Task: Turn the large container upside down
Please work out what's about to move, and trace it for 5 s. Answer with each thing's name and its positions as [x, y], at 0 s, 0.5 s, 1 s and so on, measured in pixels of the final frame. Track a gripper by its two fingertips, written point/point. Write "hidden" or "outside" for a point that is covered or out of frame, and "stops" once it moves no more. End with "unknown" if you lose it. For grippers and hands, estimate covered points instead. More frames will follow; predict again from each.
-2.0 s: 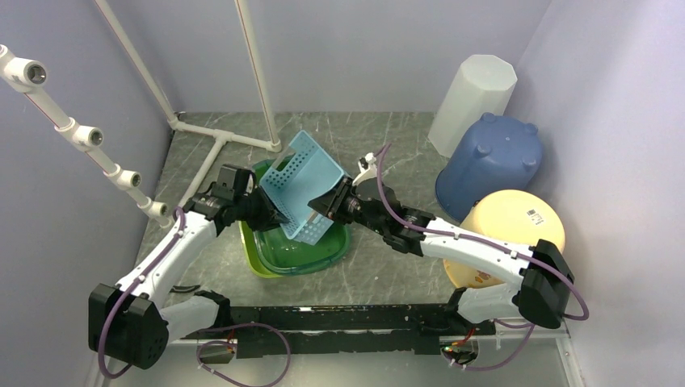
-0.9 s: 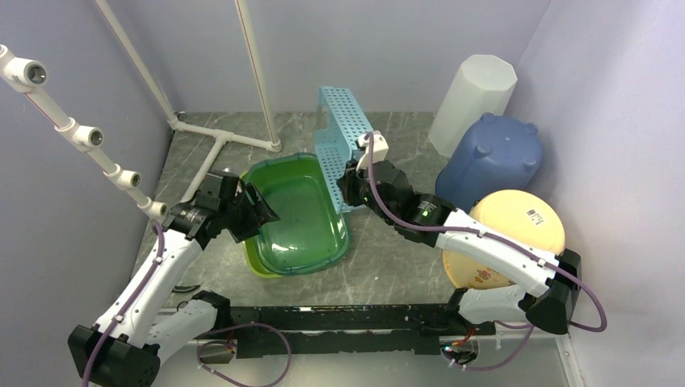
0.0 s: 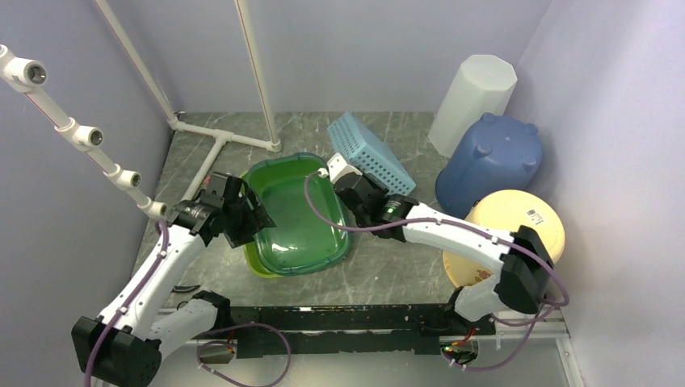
light blue perforated basket: [369, 159] [382, 158] [386, 159] [391, 167] [395, 177] [393, 182] [389, 188] stops
translucent teal tub: [298, 216] [298, 216] [295, 217] [293, 218] [291, 219] [291, 219] [291, 219] [290, 219] [290, 219] [287, 220] [281, 222]
robot's left gripper: [253, 238]/[274, 225] [252, 249]/[273, 236] [251, 254]/[269, 242] [240, 257]/[258, 245] [237, 253]/[256, 241] [237, 249]/[256, 236] [237, 240]/[257, 228] [245, 211]/[268, 200] [298, 169]/[323, 164] [336, 177]/[359, 176] [341, 188]/[362, 186]
robot's right gripper: [370, 184]/[374, 181] [374, 187]/[377, 184] [376, 197]/[379, 193] [374, 204]/[376, 200] [369, 222]/[375, 214] [362, 222]/[374, 208] [357, 231]/[368, 217] [367, 211]/[392, 199] [390, 204]/[420, 210] [390, 205]/[417, 218] [391, 206]/[414, 219]

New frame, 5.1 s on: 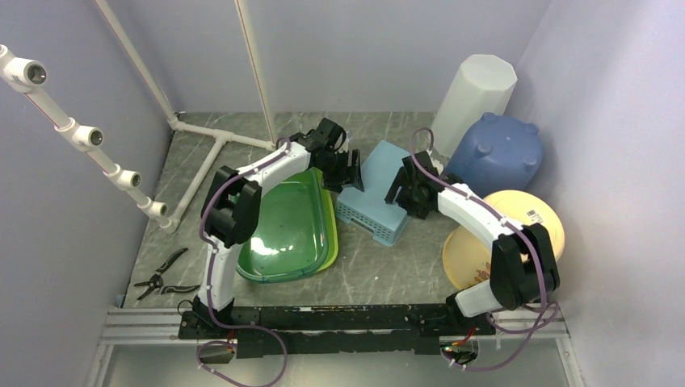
light blue perforated basket: [384, 190] [378, 179] [380, 176] [380, 176] [380, 176] [384, 174] [396, 160] [397, 159] stops
robot's left gripper: [343, 192]/[362, 190] [344, 194]/[362, 191] [348, 193]/[368, 188] [308, 175]/[334, 170] [245, 211]/[275, 201] [231, 227]/[260, 213] [235, 235]/[263, 220] [236, 238]/[263, 222] [235, 237]/[262, 222] [233, 240]/[261, 224] [233, 244]/[260, 228]
robot's right gripper: [389, 201]/[410, 212] [390, 181]/[412, 189] [399, 170]/[425, 176] [377, 196]/[405, 200] [349, 199]/[378, 195] [358, 197]/[382, 189] [369, 171]/[394, 165] [360, 162]/[386, 157] [372, 187]/[400, 187] [360, 190]/[387, 190] [355, 186]/[381, 186]

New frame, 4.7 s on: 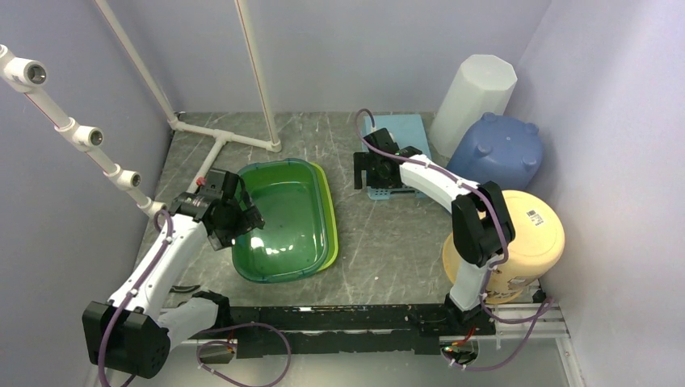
translucent teal tub: [279, 222] [279, 222] [277, 222] [277, 222] [278, 220] [281, 206] [285, 202] [291, 202] [296, 202] stops
robot's left gripper: [232, 243]/[260, 227] [235, 243]/[261, 228] [237, 245]/[263, 230] [239, 245]/[264, 231] [234, 242]/[261, 227] [220, 228]/[249, 211] [231, 230]/[258, 215] [249, 219]/[263, 211] [254, 219]/[265, 213] [259, 223]/[263, 221] [265, 224]/[269, 221]
robot's right gripper: [359, 187]/[386, 186] [341, 188]/[364, 188] [314, 214]/[331, 215] [312, 225]/[323, 226] [315, 226]/[318, 226] [319, 211]/[322, 211] [332, 203]/[335, 204] [340, 207]/[343, 207] [340, 205]/[343, 205] [339, 206]/[343, 206] [345, 197]/[361, 203]

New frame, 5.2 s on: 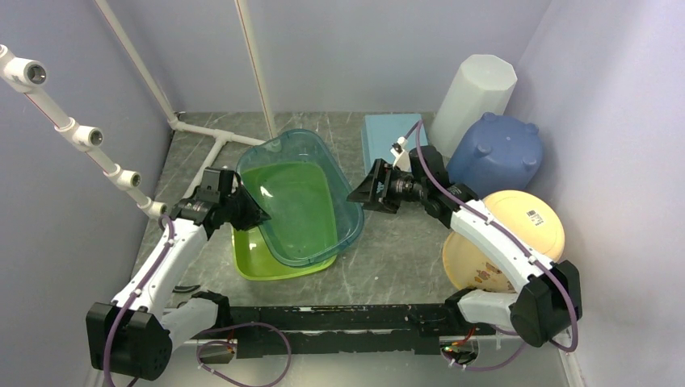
translucent teal tub: [300, 200] [303, 197] [303, 190] [302, 186] [301, 183] [305, 193] [311, 200] [309, 203] [302, 204] [297, 203] [294, 202]
robot's left gripper: [266, 220]/[269, 217] [267, 215]/[270, 213] [270, 207]/[273, 205] [269, 203]/[272, 201] [267, 199]/[271, 197] [264, 210]/[283, 197] [258, 213]/[280, 199] [271, 209]/[292, 199] [311, 219]/[331, 229] [320, 241]/[336, 257] [318, 248]/[322, 253]
robot's right gripper: [348, 198]/[362, 205] [352, 208]/[372, 217] [350, 224]/[362, 233] [336, 236]/[342, 241] [334, 230]/[337, 233] [341, 215]/[345, 217] [355, 211]/[359, 212] [354, 210]/[359, 211] [345, 207]/[350, 209] [342, 205]/[346, 207] [340, 204]/[344, 207]

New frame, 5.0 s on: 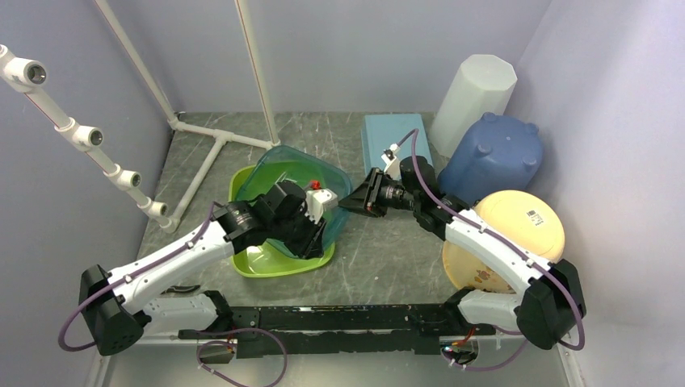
translucent teal tub: [293, 202] [290, 202] [289, 203] [292, 202] [299, 199] [323, 199] [342, 187] [371, 188] [412, 214] [407, 261] [378, 285]
robot's left gripper: [317, 248]/[322, 253] [317, 247]/[322, 251] [317, 247]/[322, 251] [319, 249]/[324, 253] [303, 230]/[326, 247] [266, 206]/[297, 216] [266, 206]/[298, 214] [273, 208]/[304, 215] [277, 216]/[309, 222] [287, 223]/[318, 224] [304, 226]/[332, 230]
robot's right gripper: [339, 204]/[343, 207] [330, 211]/[336, 218] [328, 215]/[334, 220] [331, 219]/[334, 222] [339, 210]/[343, 213] [357, 200]/[361, 201] [376, 191]/[380, 190] [397, 196]/[401, 194] [409, 191]/[410, 191] [396, 207]/[396, 207] [388, 205]/[388, 205]

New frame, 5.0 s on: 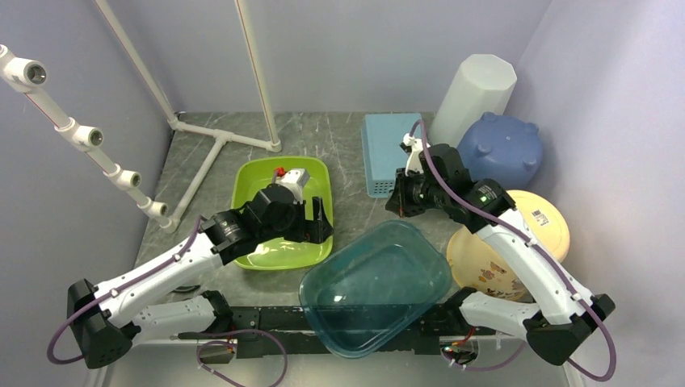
translucent teal tub: [376, 286] [368, 285] [368, 285] [366, 286] [348, 279] [334, 278] [329, 278] [325, 278] [325, 276] [326, 272] [331, 264]
lime green tub: [283, 214] [283, 214] [283, 214] [281, 214] [274, 203] [266, 198] [252, 198] [241, 199] stops
robot's left gripper: [305, 226]/[332, 230] [299, 235]/[327, 240] [287, 264]/[314, 269] [281, 273]/[309, 276] [298, 202]/[327, 197] [289, 200]/[318, 196] [276, 198]/[304, 192] [258, 200]/[286, 195] [269, 195]/[297, 196] [296, 202]/[314, 208] [311, 221]/[323, 229]
robot's right gripper: [388, 206]/[388, 206] [383, 222]/[399, 220] [385, 230]/[413, 224] [384, 231]/[402, 225] [388, 235]/[396, 232] [384, 243]/[391, 241] [380, 246]/[386, 243] [375, 246]/[388, 242] [375, 247]/[381, 245] [379, 239]/[384, 236] [386, 223]/[392, 220]

